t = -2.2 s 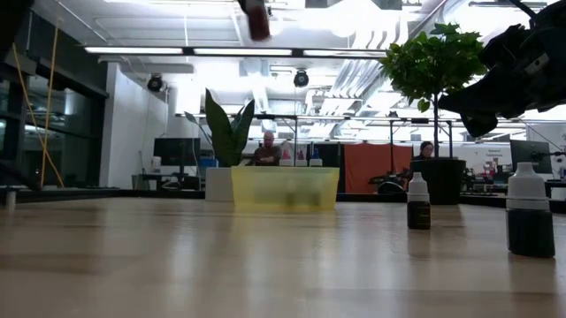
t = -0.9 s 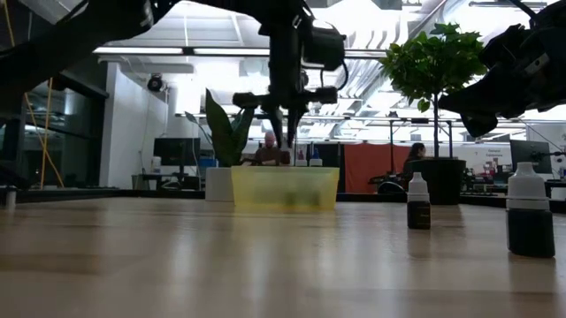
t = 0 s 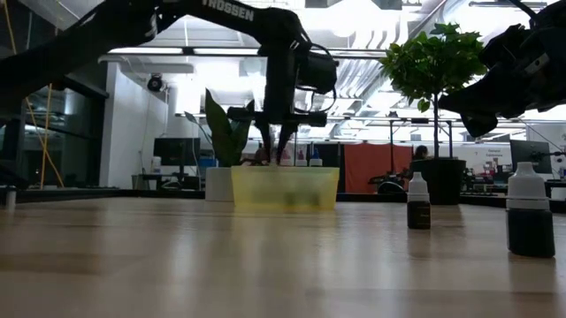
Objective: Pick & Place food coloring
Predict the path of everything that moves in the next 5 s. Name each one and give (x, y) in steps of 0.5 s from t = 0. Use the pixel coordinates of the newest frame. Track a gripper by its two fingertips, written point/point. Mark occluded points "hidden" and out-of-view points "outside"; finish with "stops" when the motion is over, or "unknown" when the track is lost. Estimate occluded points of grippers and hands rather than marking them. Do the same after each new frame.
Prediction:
red food coloring bottle: (273, 169) (285, 186) (289, 192) stops
robot's left gripper: (271, 161)/(275, 162) (280, 182)/(285, 182) (290, 190)/(295, 190) (288, 190)/(301, 189) (288, 162)/(305, 161) (299, 98)/(314, 91) (297, 63)/(306, 51) (358, 88)/(367, 70) (381, 139)/(384, 132) (401, 146)/(407, 139) (400, 146)/(407, 140)

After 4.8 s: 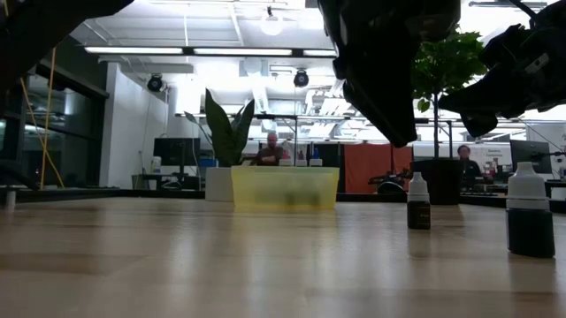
dark brown food coloring bottle: (418, 201) (418, 201) (418, 201) (418, 201) (418, 201) (419, 201) (423, 147) (345, 92) (318, 103) (292, 114) (296, 150)
robot's left gripper: (400, 146)/(406, 141) (413, 158)/(421, 153) (412, 173)/(420, 173) (412, 190)/(419, 192) (415, 190)/(419, 191) (417, 189)/(418, 189) (418, 139)/(421, 138) (349, 83)/(352, 81) (295, 92)/(297, 92) (283, 109)/(285, 109) (298, 143)/(299, 143)

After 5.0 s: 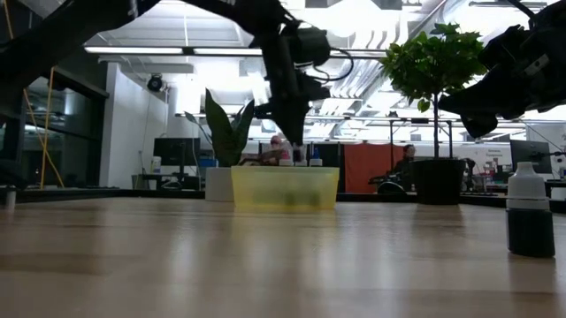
dark brown food coloring bottle: (296, 150) (298, 169) (296, 180) (294, 189) stops
robot's left gripper: (298, 143)/(299, 143) (296, 163)/(298, 163) (294, 168)/(296, 168) (292, 179)/(294, 180) (296, 181)/(298, 182) (297, 181)/(302, 181) (302, 171)/(309, 171) (323, 137)/(337, 132) (344, 72)/(353, 60) (370, 21)/outside (397, 18)/outside

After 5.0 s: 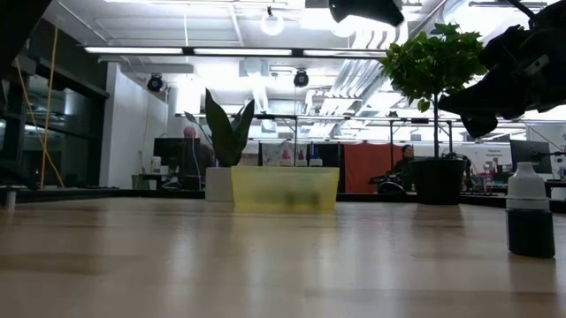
dark green food coloring bottle: (529, 211) (529, 211) (529, 211) (529, 211) (529, 211) (529, 211) (529, 211) (542, 171) (467, 130) (370, 93) (295, 78)
robot's left gripper: (397, 18)/outside (448, 74)/(468, 35) (483, 157)/(517, 139) (501, 166)/(540, 157) (511, 172)/(555, 169) (514, 197)/(559, 203) (523, 198)/(547, 201) (538, 186)/(547, 184) (494, 76)/(503, 70) (391, 58)/(398, 54) (296, 73)/(301, 73)

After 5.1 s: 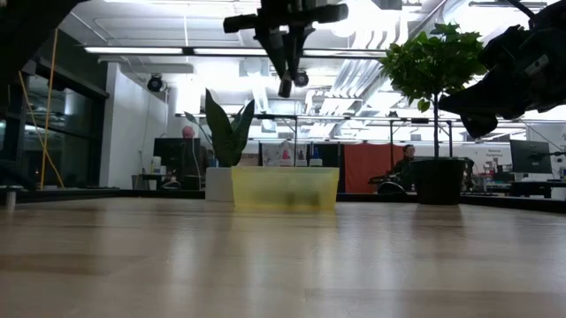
dark green food coloring bottle: (287, 82) (271, 114) (264, 149) (265, 168) (270, 178) (276, 187) (284, 190) (288, 192) stops
robot's left gripper: (289, 78)/(293, 78) (266, 90)/(269, 90) (262, 141)/(265, 141) (270, 167)/(273, 167) (274, 182)/(277, 182) (275, 187)/(279, 187) (276, 190)/(283, 189) (273, 188)/(288, 188) (291, 147)/(305, 145) (319, 83)/(332, 78) (353, 52)/(358, 47)

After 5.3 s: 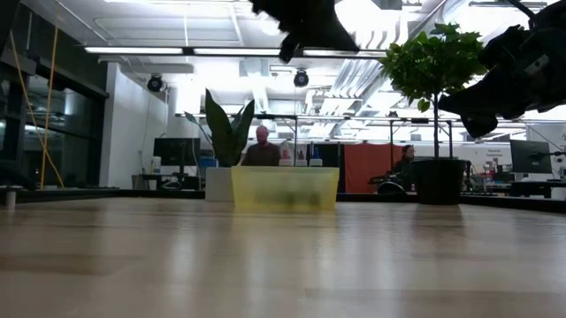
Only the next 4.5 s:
robot's left gripper: (357, 54)/(357, 53) (275, 48)/(275, 48) (185, 67)/(185, 67) (145, 74)/(145, 74) (126, 59)/(126, 59) (121, 57)/(121, 57) (132, 69)/(132, 69) (144, 81)/(144, 81) stops

